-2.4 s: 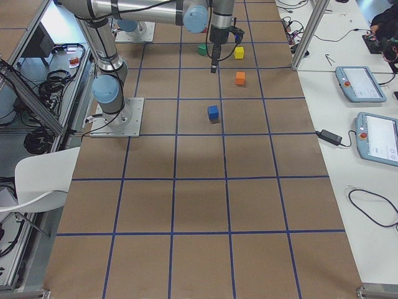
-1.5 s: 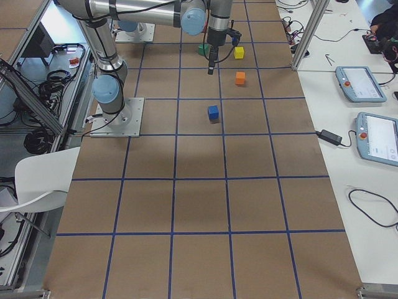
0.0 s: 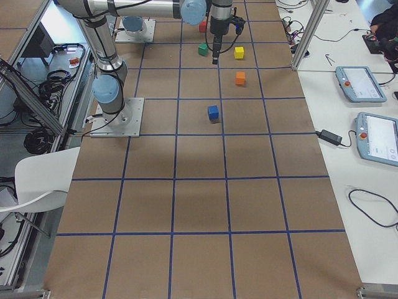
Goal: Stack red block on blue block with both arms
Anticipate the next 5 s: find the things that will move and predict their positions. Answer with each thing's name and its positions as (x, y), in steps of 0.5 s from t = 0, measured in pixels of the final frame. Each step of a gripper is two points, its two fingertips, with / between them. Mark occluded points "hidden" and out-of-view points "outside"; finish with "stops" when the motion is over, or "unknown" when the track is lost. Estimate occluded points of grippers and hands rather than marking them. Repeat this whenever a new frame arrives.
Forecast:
red block: (203, 27) (204, 26) (205, 24) (207, 23) (212, 36) (217, 49) (220, 61) stops
robot's left gripper: (209, 7)/(208, 14) (205, 18)/(204, 25) (204, 22)/(204, 28) (210, 19)/(210, 23) (221, 24)/(221, 29) (219, 43)/(219, 48) (221, 57)/(222, 61) (222, 54)/(223, 61) (227, 26)/(227, 32) outside/(221, 2) outside
robot's right gripper: (216, 54)/(215, 64) (216, 55)/(214, 65) (216, 49)/(214, 61) (216, 45)/(214, 58) (214, 44)/(212, 57) (209, 41)/(207, 54) (220, 48)/(218, 61) (223, 51)/(221, 64) (221, 52)/(219, 65) (218, 50)/(216, 63) (216, 53)/(213, 65)

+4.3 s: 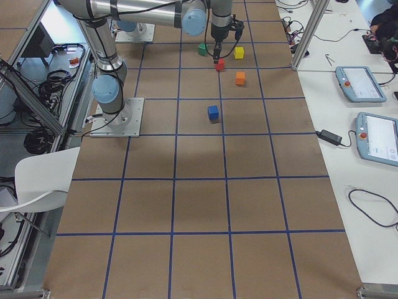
robot's left gripper: (225, 5)/(224, 11) outside outside stops
robot's right gripper: (219, 51)/(216, 63) (217, 51)/(215, 64) (212, 57)/(209, 69) (206, 60)/(204, 73) (206, 58)/(204, 71) (206, 59)/(204, 71) (213, 51)/(212, 63) (217, 51)/(217, 63) (220, 52)/(220, 63) (221, 57)/(221, 67) (221, 58)/(221, 68)

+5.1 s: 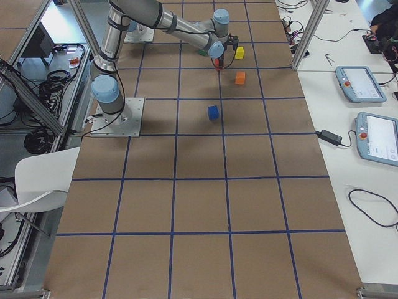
red block: (219, 64) (219, 64) (220, 63) (222, 70) (226, 84) (224, 93) (221, 100) (218, 102) (215, 104) stops
robot's right gripper: (220, 58)/(220, 68) (221, 60)/(221, 66) (222, 56)/(221, 62) (224, 67)/(223, 74) (225, 81)/(226, 88) (230, 91)/(231, 98) (222, 96)/(223, 104) (218, 97)/(220, 105) (216, 99)/(218, 107) stops

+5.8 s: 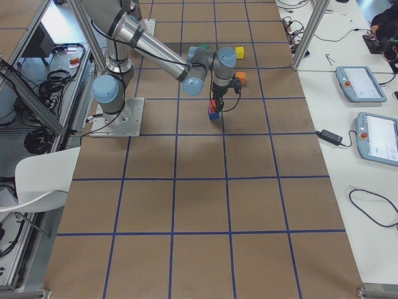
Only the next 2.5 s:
robot's right gripper: (214, 102)/(216, 112) (215, 95)/(218, 108) (220, 76)/(223, 90) (216, 55)/(218, 68) (213, 48)/(214, 60) (210, 44)/(212, 56)

